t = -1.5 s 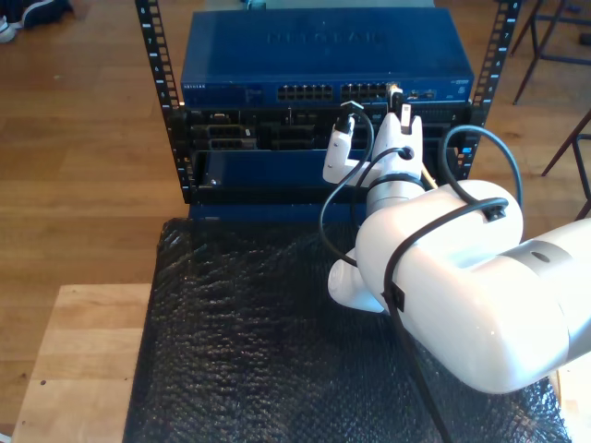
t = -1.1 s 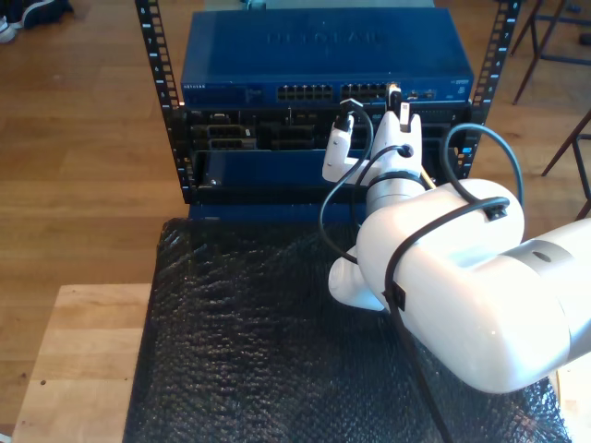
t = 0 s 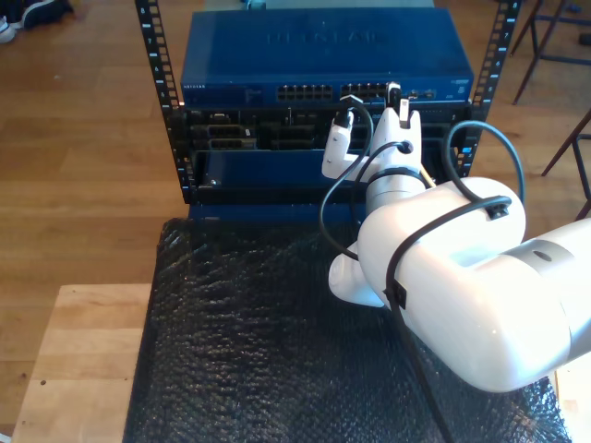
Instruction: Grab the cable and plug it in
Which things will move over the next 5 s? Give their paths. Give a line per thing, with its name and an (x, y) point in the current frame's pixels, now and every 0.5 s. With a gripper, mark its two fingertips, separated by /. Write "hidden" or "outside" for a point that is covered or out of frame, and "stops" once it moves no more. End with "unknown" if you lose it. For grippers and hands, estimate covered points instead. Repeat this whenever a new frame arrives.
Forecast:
robot gripper: (389, 89)/(397, 87) (389, 89)/(398, 87) (390, 88)/(399, 83) (398, 89)/(408, 83) (409, 92)/(421, 90) (420, 86)/(434, 85) (444, 64)/(462, 64) (499, 51)/(520, 49) outside outside outside

